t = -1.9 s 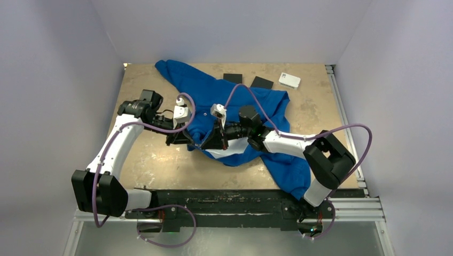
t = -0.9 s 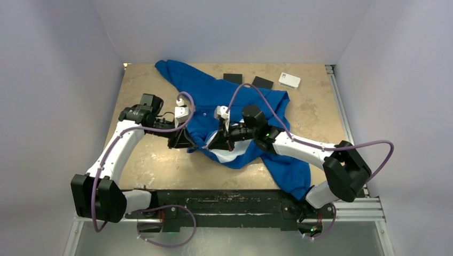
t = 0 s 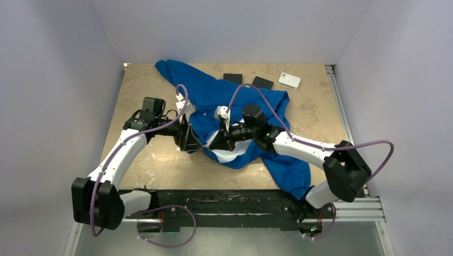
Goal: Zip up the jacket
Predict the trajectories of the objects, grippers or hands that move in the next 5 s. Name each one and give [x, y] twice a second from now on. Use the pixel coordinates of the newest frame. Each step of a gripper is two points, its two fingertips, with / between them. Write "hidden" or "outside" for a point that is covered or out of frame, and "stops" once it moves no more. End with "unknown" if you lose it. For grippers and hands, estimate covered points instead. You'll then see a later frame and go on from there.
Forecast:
robot's left gripper: [198, 136]/[204, 147] [198, 132]/[206, 141] [196, 131]/[205, 141] [202, 152]/[211, 157] [198, 137]/[210, 138] [198, 130]/[204, 130] [199, 133]/[204, 133] [203, 130]/[203, 130] [203, 134]/[203, 134] [203, 139]/[203, 139] [196, 125]/[197, 126]
robot's right gripper: [209, 147]/[209, 146] [210, 143]/[210, 143] [211, 139]/[211, 138] [210, 136]/[210, 135] [210, 136]/[210, 136] [210, 136]/[210, 136] [210, 136]/[211, 136] [210, 136]/[210, 136] [213, 139]/[213, 139] [217, 144]/[217, 143] [224, 123]/[224, 123]

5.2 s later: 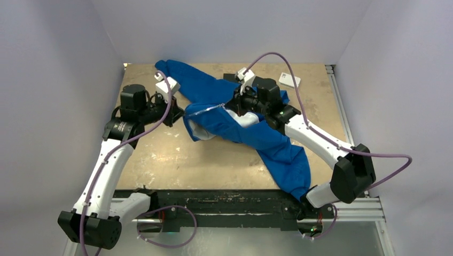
blue zip-up jacket: [239, 122] [232, 115] [218, 103] [204, 91] [191, 99] [180, 114] [169, 129] [164, 132] [163, 128] stops
robot's left gripper: [184, 111]/[184, 111] [148, 74]/[149, 74] [137, 43]/[138, 44] [112, 32]/[113, 32] [101, 37]/[102, 38] [102, 17]/[104, 17] [152, 67]/[154, 68] [185, 65]/[201, 80] [161, 115]/[180, 121] [160, 116]/[179, 120] [155, 117]/[175, 119]
robot's right gripper: [228, 103]/[228, 103] [242, 74]/[242, 74] [262, 53]/[262, 53] [276, 48]/[276, 48] [279, 57]/[279, 57] [299, 21]/[300, 21] [300, 34]/[301, 35] [272, 73]/[295, 73] [287, 114]/[308, 117] [296, 107]/[317, 113] [296, 108]/[316, 113]

